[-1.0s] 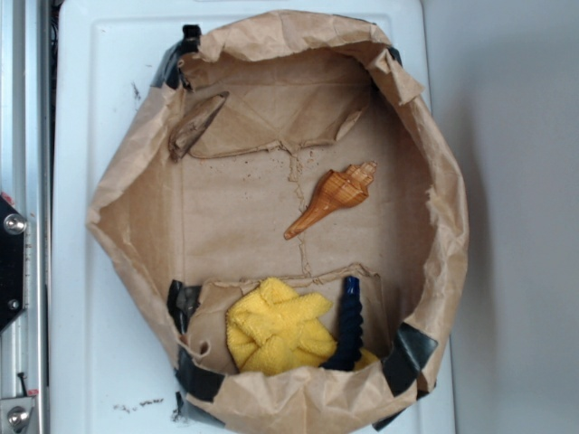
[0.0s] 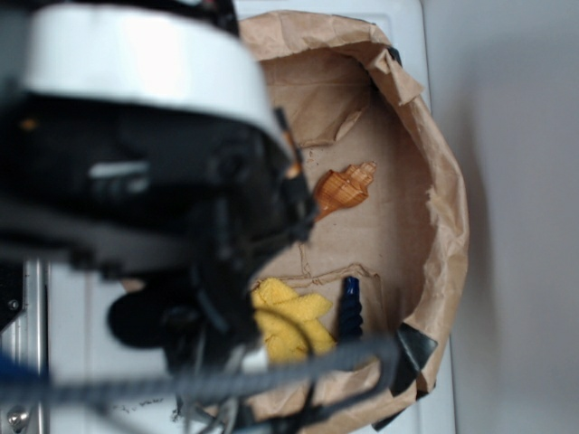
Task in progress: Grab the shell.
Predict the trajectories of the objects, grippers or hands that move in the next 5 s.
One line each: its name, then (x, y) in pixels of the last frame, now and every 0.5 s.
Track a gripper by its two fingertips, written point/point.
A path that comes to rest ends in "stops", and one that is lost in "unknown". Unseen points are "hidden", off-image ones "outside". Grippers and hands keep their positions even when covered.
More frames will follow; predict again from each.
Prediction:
orange-brown spiral shell: (337, 194) (337, 194) (337, 194) (337, 194) (337, 194) (331, 195) (321, 196) (309, 194) (306, 193) (307, 205) (310, 219)
black robot gripper: (244, 356)/(231, 231) (318, 310)/(299, 219) (339, 279)/(315, 206) (337, 243)/(304, 180) (335, 207)/(293, 153) (342, 199)/(295, 150) (354, 210)/(307, 162) (346, 222)/(298, 170) (343, 233)/(295, 178) (341, 243)/(296, 192) (336, 254)/(291, 203)

